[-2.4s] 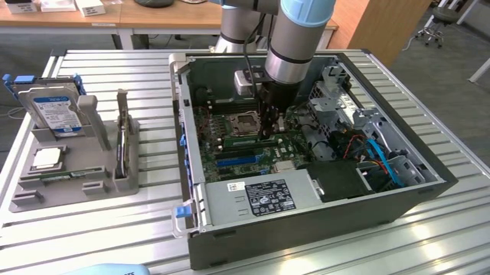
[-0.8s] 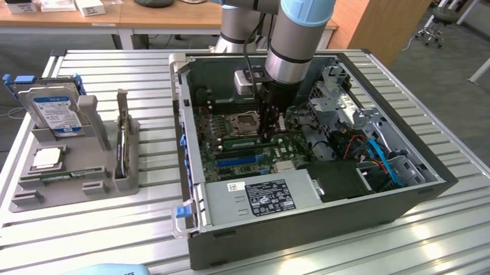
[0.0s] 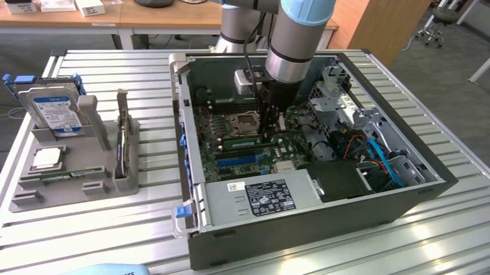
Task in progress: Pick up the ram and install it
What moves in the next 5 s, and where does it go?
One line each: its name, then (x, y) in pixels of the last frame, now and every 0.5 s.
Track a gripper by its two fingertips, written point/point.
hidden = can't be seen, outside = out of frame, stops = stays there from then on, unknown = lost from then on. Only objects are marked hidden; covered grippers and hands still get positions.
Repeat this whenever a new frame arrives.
gripper: (262, 134)/(264, 141) (262, 133)/(265, 140) (263, 131)/(265, 138) (263, 130)/(266, 137) (263, 128)/(266, 135) (264, 127)/(267, 134) stops

